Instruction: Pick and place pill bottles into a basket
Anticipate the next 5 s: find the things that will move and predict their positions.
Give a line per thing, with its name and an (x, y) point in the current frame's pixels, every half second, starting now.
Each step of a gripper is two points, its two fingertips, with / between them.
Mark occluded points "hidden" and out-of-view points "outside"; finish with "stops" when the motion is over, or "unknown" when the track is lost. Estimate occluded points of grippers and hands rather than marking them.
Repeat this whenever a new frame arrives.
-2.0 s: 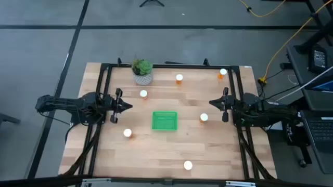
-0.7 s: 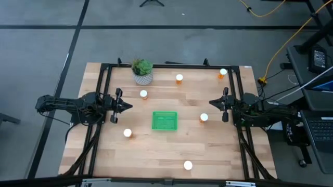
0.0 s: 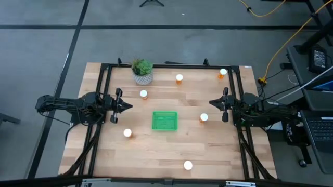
robot's left gripper: (133, 106)/(133, 107) (133, 106)/(133, 107) (133, 106)/(133, 107) (133, 106)/(133, 107) (134, 104)/(134, 104) (134, 103)/(134, 103) (134, 99)/(134, 99) (138, 88)/(138, 88) (142, 89)/(142, 89) stops
robot's right gripper: (209, 103)/(209, 102) (209, 103)/(209, 102) (209, 103)/(209, 102) (209, 102)/(210, 101) (210, 102)/(210, 101) (210, 102)/(210, 102) (211, 99)/(211, 99) (209, 86)/(209, 86) (217, 81)/(217, 81) (220, 85)/(220, 85) (221, 86)/(221, 86)

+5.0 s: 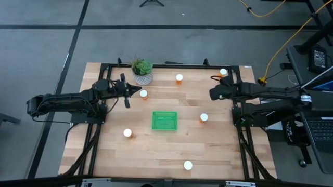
robot's right gripper: (221, 86)/(221, 86) (221, 86)/(225, 85) (221, 81)/(230, 80) (220, 77)/(228, 75) (220, 77)/(228, 76) (220, 75)/(228, 75) stops

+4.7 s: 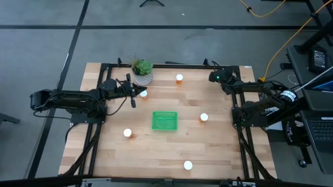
robot's right gripper: (219, 74)/(226, 75) (218, 74)/(225, 76) (219, 73)/(226, 75) (220, 74)/(225, 75) (217, 75)/(222, 76) (218, 76)/(222, 76) (217, 76)/(222, 77) (212, 77)/(220, 78) (208, 71)/(216, 71) (214, 72)/(221, 72) (219, 76)/(227, 77)

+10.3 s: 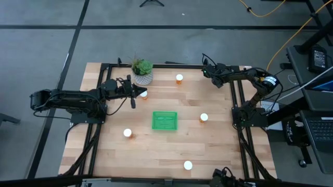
orange pill bottle with white cap: hidden hidden hidden hidden (199, 79) (193, 87) (185, 101) (180, 110) (174, 115) (171, 116) (171, 115)
robot's right gripper: (217, 71)/(224, 73) (217, 71)/(223, 73) (215, 72)/(221, 74) (209, 75)/(215, 76) (201, 77)/(207, 76) (190, 89)/(195, 85) (184, 105)/(187, 99) (179, 114)/(181, 108) (173, 119)/(175, 112) stops

